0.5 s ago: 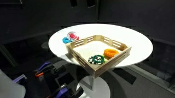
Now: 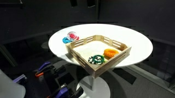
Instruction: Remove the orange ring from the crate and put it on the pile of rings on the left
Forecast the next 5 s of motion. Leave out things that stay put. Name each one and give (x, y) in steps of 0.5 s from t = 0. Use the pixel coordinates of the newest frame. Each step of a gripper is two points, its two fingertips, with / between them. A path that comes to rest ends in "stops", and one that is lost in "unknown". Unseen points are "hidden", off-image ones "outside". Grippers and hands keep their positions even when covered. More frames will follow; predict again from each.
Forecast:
gripper: (91, 7)/(75, 7) outside/(81, 2) (104, 0)/(90, 3) (108, 21)/(95, 19) (109, 24)/(96, 22) (111, 32)/(99, 29) (113, 41)/(101, 37) (113, 47)/(102, 43) (111, 50)/(100, 45) (111, 51)/(101, 46) (109, 51)/(104, 49)

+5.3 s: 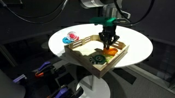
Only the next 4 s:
orange ring: (110, 51) (108, 43) (100, 36) (92, 33) (88, 35) (84, 37) (81, 38) stops
gripper: (108, 50)/(105, 49) (105, 42)/(103, 42) (97, 35)/(95, 34) (89, 33)/(87, 32) (83, 34)/(81, 33) (82, 35)/(77, 34) (90, 37)/(80, 34) (96, 36)/(86, 33) (100, 28)/(89, 26)

